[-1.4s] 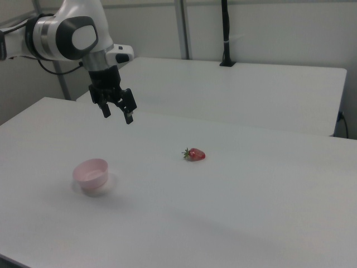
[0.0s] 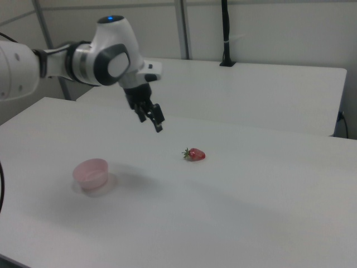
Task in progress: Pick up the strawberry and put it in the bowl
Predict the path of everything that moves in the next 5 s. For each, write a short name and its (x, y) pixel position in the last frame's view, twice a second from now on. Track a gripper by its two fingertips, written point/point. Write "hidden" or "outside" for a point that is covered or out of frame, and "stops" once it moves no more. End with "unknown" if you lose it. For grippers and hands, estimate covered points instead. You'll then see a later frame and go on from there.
red strawberry: (195, 155) (195, 155) (195, 155) (195, 155) (195, 154) (196, 154) (164, 139) (133, 129) (119, 145) (105, 161) (93, 174)
gripper: (159, 131)/(144, 122) (185, 148)/(183, 134) (193, 161)/(194, 146) (198, 158)/(198, 144) (199, 157)/(198, 148) (199, 155)/(198, 149) (193, 125)/(191, 118) (133, 131)/(130, 125) (99, 159)/(96, 154) (99, 159)/(93, 148) (110, 144)/(99, 135)

